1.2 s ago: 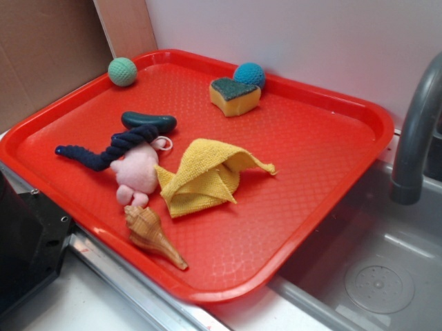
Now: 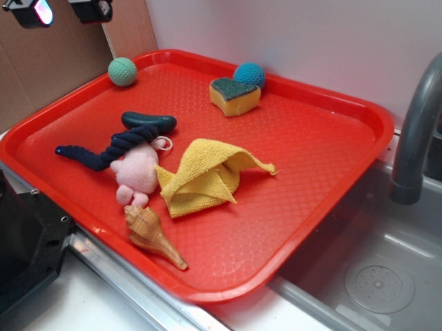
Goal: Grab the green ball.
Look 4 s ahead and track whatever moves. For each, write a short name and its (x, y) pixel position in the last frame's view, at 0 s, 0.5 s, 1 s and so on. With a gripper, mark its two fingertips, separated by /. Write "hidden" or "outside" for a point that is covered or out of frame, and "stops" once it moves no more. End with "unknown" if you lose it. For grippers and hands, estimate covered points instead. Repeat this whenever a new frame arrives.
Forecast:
green crocheted ball: (122, 72) (122, 72) (122, 72) (124, 72) (124, 72) (124, 72) (122, 57) (84, 46) (69, 23)
robot's right gripper: (52, 29)/(100, 25) (52, 29)/(100, 25) (80, 51)/(124, 43) (106, 72)/(147, 70) (113, 76)/(153, 76) (122, 78)/(146, 79) (115, 62)/(134, 65) (92, 54)/(104, 62) (70, 35)/(80, 42)

